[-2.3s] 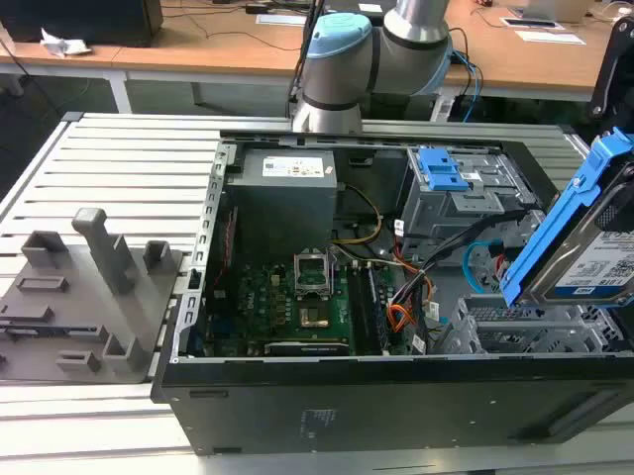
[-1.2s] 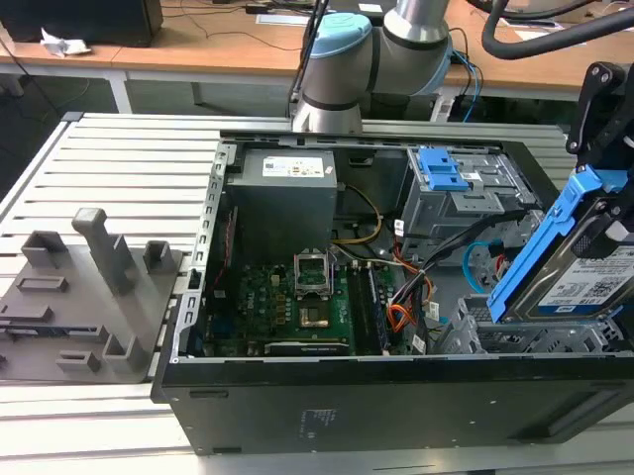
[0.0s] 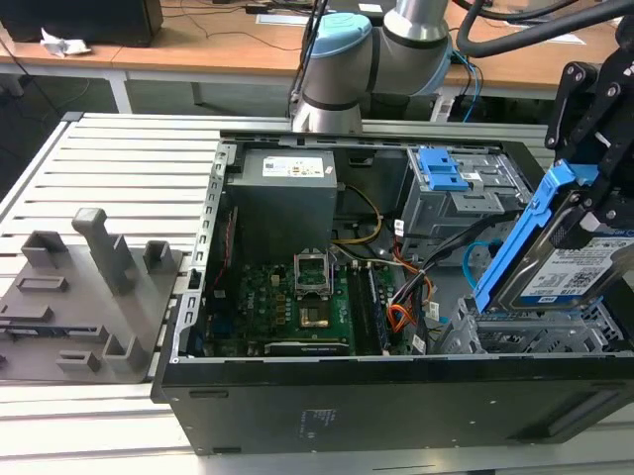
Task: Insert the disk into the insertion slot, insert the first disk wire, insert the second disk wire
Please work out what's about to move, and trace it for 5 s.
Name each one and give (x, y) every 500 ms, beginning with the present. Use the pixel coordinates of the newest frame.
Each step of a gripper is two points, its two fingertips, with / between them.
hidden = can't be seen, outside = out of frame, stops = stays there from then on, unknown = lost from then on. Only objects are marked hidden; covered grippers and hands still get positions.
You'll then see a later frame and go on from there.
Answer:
hard disk in blue caddy: (580, 241) (575, 246) (570, 250) (567, 253) (564, 255) (557, 264) (547, 275) (536, 291) (524, 307) (512, 322) (505, 332)
gripper: (547, 216)/(565, 242) (543, 222)/(560, 248) (538, 229)/(554, 255) (537, 227)/(553, 252) (535, 229)/(550, 254) (527, 240)/(541, 265) (520, 250)/(533, 275) (513, 261)/(526, 285) (509, 266)/(522, 291) stops

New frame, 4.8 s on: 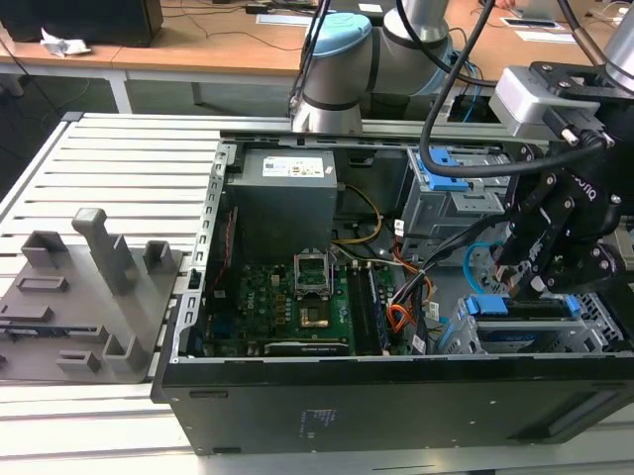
gripper: (508, 263)/(524, 294) (510, 270)/(519, 288) (514, 279)/(515, 279) (514, 279)/(514, 280) (525, 279)/(526, 279) (531, 280)/(531, 280) (527, 286)/(527, 286) (523, 290)/(523, 291) (523, 290)/(523, 291) (523, 290)/(524, 291) (518, 279)/(530, 302)

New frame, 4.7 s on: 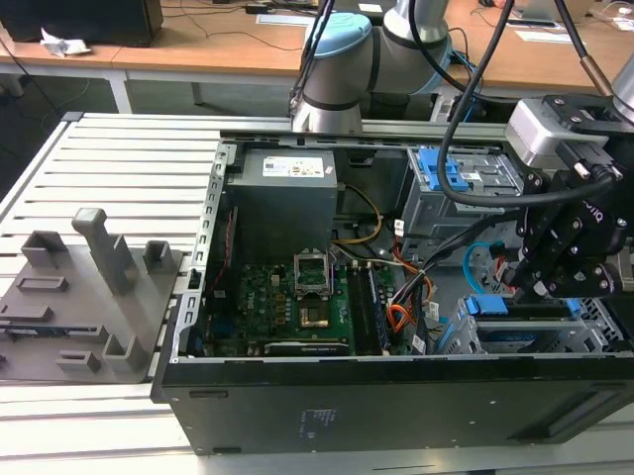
gripper: (523, 290)/(524, 292) (518, 279)/(530, 302) (538, 278)/(551, 301) (542, 278)/(555, 301) (547, 271)/(561, 294) (547, 270)/(561, 294) (536, 252)/(548, 273) (526, 236)/(538, 256) (516, 230)/(526, 248) (512, 237)/(523, 255) (510, 240)/(521, 258)

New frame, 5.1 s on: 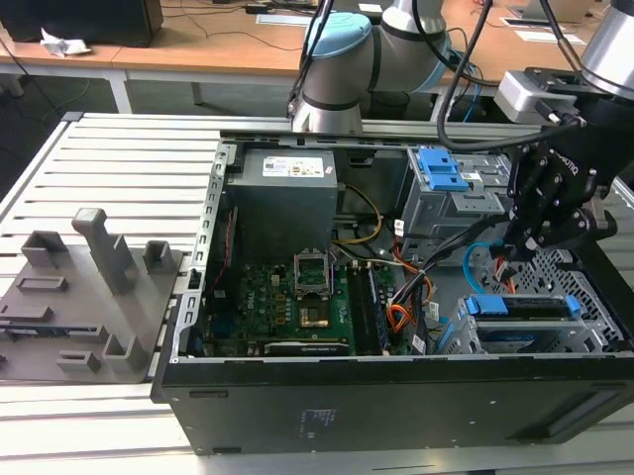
red and orange disk power wire: (507, 269) (507, 270) (507, 270) (507, 271) (509, 275) (513, 278) (516, 281) (518, 283) (520, 285) stops
gripper: (510, 240)/(521, 258) (514, 247)/(517, 251) (518, 247)/(521, 251) (520, 248)/(522, 253) (525, 258)/(528, 263) (532, 270)/(535, 275) (535, 276)/(538, 281) (539, 282)/(542, 287) (542, 288)/(545, 294) stops

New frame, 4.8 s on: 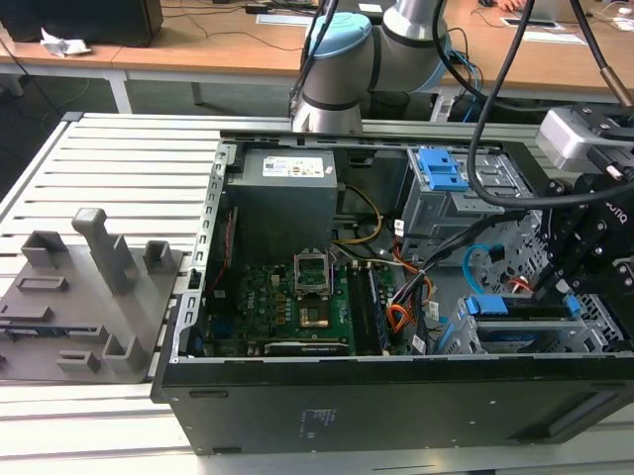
gripper: (544, 289)/(548, 294) (544, 286)/(547, 291) (544, 287)/(547, 292) (544, 288)/(547, 293) (543, 290)/(546, 296) (543, 291)/(546, 297) (542, 292)/(546, 299) (554, 272)/(561, 284) (571, 261)/(571, 262) (556, 262)/(556, 263) (546, 269)/(546, 269)

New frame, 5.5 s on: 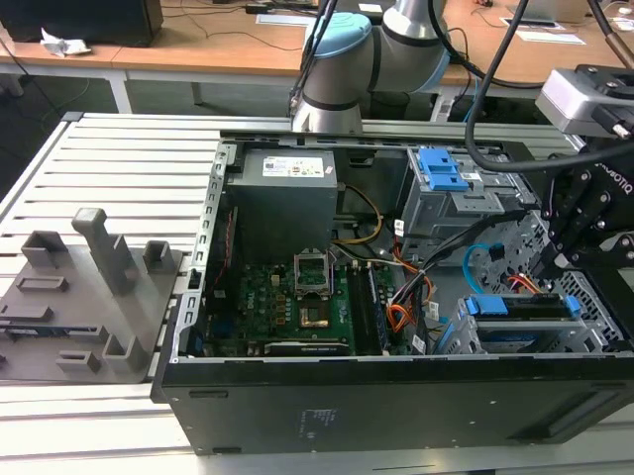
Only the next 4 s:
gripper: (544, 271)/(545, 271) (544, 271)/(544, 272) (544, 271)/(545, 272) (539, 263)/(549, 280) (531, 250)/(541, 266) (524, 239)/(533, 254) (524, 240)/(536, 255) (524, 241)/(538, 255) (515, 234)/(528, 249)

